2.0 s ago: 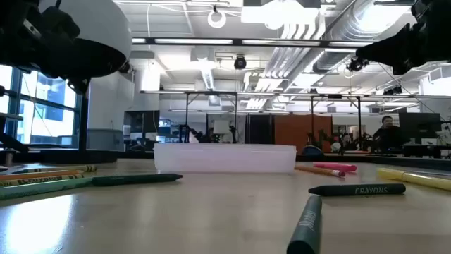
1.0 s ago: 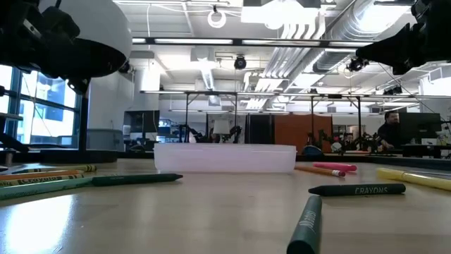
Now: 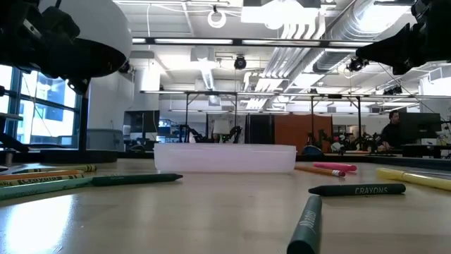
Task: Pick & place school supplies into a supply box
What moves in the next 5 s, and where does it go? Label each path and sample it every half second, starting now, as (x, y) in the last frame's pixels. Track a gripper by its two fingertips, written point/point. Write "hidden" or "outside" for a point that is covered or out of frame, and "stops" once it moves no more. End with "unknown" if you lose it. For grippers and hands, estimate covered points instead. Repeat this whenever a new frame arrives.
robot's left gripper: (109, 68)/(106, 64) (109, 68)/(106, 64) (109, 68)/(106, 64) (110, 68)/(107, 64) (110, 67)/(107, 63) (112, 70)/(110, 66) (114, 85)/(112, 81) (122, 100)/(122, 98) (123, 99)/(123, 97) (128, 87)/(127, 81) (127, 101)/(127, 93)
robot's right gripper: (358, 52)/(358, 52) (358, 52)/(358, 52) (358, 52)/(358, 52) (358, 52)/(358, 52) (358, 52)/(358, 52) (358, 52)/(358, 52) (358, 52)/(358, 52) (359, 41)/(359, 41) (355, 49)/(355, 50) (345, 76)/(347, 79) (342, 107)/(346, 110)

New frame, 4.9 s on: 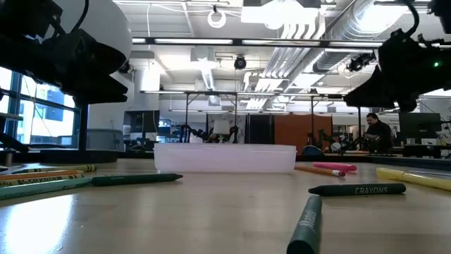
pink marker: (335, 167) (335, 167) (335, 167) (335, 167) (336, 167) (338, 167) (340, 167) (323, 146) (293, 112) (258, 109) (227, 157)
robot's left gripper: (127, 98)/(127, 89) (127, 104)/(127, 98) (127, 105)/(128, 98) (119, 118)/(120, 112) stops
robot's right gripper: (344, 101)/(347, 104) (329, 127)/(333, 129) (299, 134)/(305, 133) (314, 145)/(321, 145) (319, 162)/(327, 161) (319, 177)/(327, 176) (322, 176)/(325, 176) (318, 167)/(318, 167) (284, 118)/(285, 118) (218, 102)/(219, 102) (186, 140)/(187, 140)

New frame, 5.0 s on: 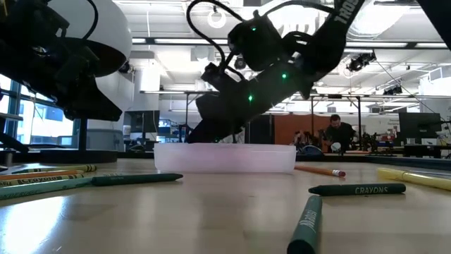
orange pencil with eraser: (317, 170) (317, 170) (317, 170) (317, 170) (318, 170) (319, 171) (320, 171) (325, 163) (283, 125) (236, 112) (234, 142)
yellow pen: (417, 179) (417, 179) (417, 179) (417, 179) (417, 179) (417, 179) (417, 179) (420, 178) (414, 177) (406, 176) (406, 176)
robot's right gripper: (186, 140)/(187, 140) (198, 104)/(201, 103) (282, 110)/(285, 111) (335, 140)/(339, 141) (340, 163)/(344, 163) (347, 176)/(352, 176) (343, 179)/(348, 178) (361, 177)/(361, 177) (338, 115)/(338, 115) (272, 131)/(272, 131) (285, 152)/(285, 152)

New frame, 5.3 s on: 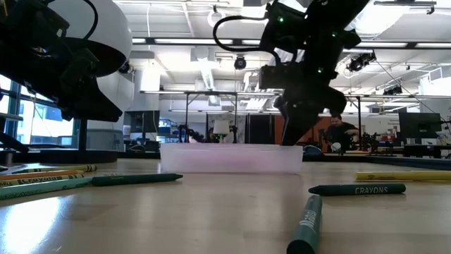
green-handled scissors: hidden hidden hidden hidden hidden hidden (379, 132) (264, 92) (256, 113) (249, 134) (243, 150)
yellow pen: (406, 176) (406, 176) (406, 176) (404, 176) (392, 176) (389, 180) (402, 195) stops
dark green crayon: (358, 190) (358, 190) (358, 190) (358, 190) (358, 190) (352, 191) (329, 195) stops
robot's right gripper: (283, 152)/(283, 152) (280, 150)/(280, 149) (306, 110)/(308, 111) outside outside outside (433, 106)/(433, 106) (279, 104)/(279, 104) (272, 142)/(272, 142) (267, 147)/(267, 147) (266, 151)/(266, 150)

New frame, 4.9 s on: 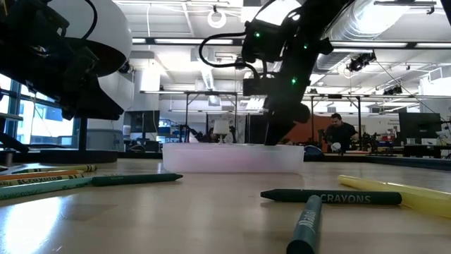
blue colored pencil: hidden hidden hidden hidden hidden hidden (426, 183) (382, 178) (373, 177) stops
robot's right gripper: (267, 151)/(266, 150) (257, 138)/(259, 136) (316, 110)/(318, 112) outside outside outside (437, 208)/(437, 207) (331, 186)/(331, 186) (319, 188)/(322, 185) (326, 198)/(329, 195) (327, 197)/(329, 195)

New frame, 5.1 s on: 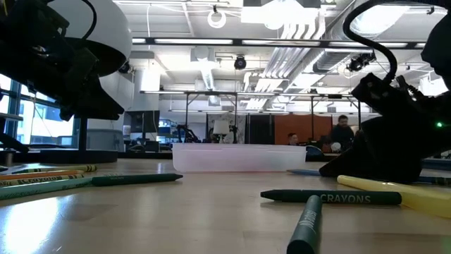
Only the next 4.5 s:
blue colored pencil: (373, 177) (332, 156) (273, 126) (253, 146) (249, 154) (248, 159) (248, 159) hidden hidden hidden
robot's right gripper: (328, 196)/(328, 196) (310, 162)/(310, 161) (241, 129)/(241, 129) (225, 148)/(225, 147) (213, 128)/(214, 125) (265, 132)/(264, 129) (302, 138)/(301, 137) (292, 141)/(292, 140) (281, 128)/(281, 128) (359, 122)/(350, 122)

